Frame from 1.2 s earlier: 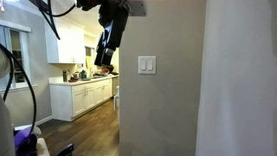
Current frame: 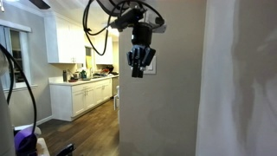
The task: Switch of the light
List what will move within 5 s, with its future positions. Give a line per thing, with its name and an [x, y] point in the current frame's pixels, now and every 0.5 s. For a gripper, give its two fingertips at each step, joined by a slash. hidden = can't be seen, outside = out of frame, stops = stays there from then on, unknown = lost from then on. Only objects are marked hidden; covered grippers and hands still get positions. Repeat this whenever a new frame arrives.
gripper: [140, 78]/[134, 77] [152, 85]/[152, 85] [151, 83]/[151, 83] [151, 82]/[151, 82] [152, 78]/[152, 78] [154, 75]/[154, 75] [154, 72]/[154, 72] [154, 69]/[154, 69] [149, 71]/[149, 71] [148, 69]/[148, 69] [146, 70]/[146, 70]

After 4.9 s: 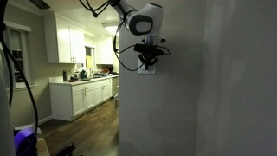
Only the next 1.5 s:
gripper: [147, 70]/[147, 69] [149, 70]/[149, 70] [153, 72]/[153, 72] [155, 72]/[151, 71]

